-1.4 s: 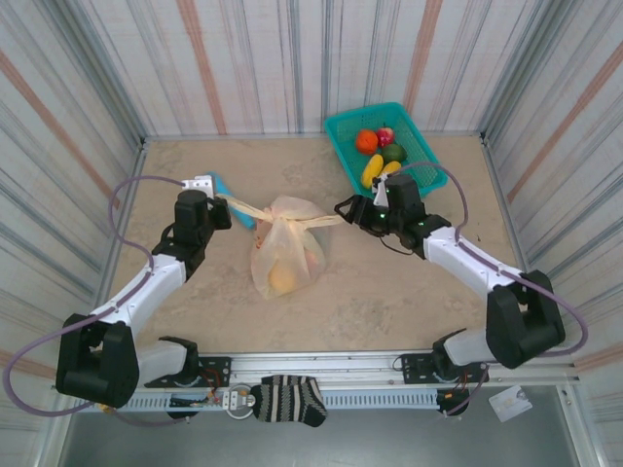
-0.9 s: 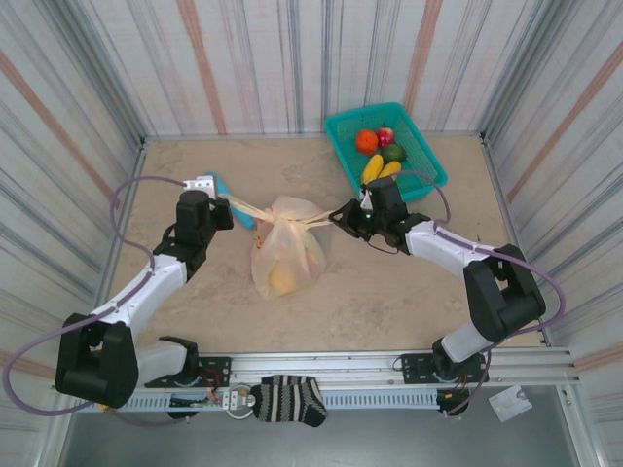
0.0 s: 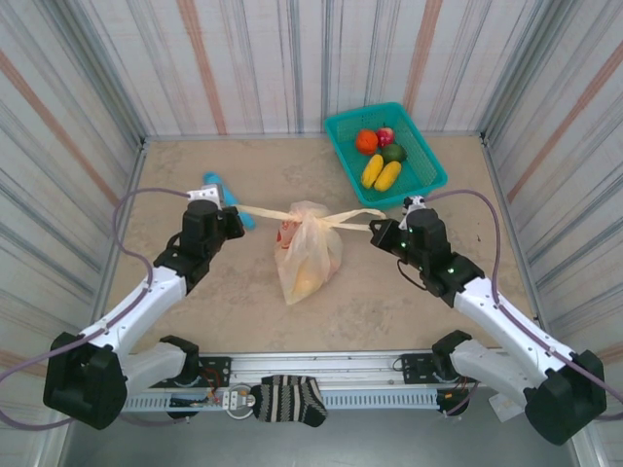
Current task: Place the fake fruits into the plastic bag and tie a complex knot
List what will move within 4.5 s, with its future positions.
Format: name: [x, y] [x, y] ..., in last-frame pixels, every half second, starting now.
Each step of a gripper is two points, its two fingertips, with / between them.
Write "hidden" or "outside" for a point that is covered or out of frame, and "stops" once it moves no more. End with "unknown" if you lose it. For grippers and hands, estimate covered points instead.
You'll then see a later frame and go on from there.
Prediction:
robot's left gripper: [232, 208]/[233, 208] [225, 223]/[251, 220] [182, 195]/[223, 193] [169, 213]/[205, 211] [183, 229]/[215, 227] [193, 217]/[224, 218] stops
robot's right gripper: [373, 223]/[373, 223] [372, 223]/[390, 230] [404, 188]/[439, 194] [428, 200]/[463, 206] [421, 226]/[452, 232] [413, 211]/[444, 214] [413, 211]/[444, 213] [410, 213]/[440, 213] stops

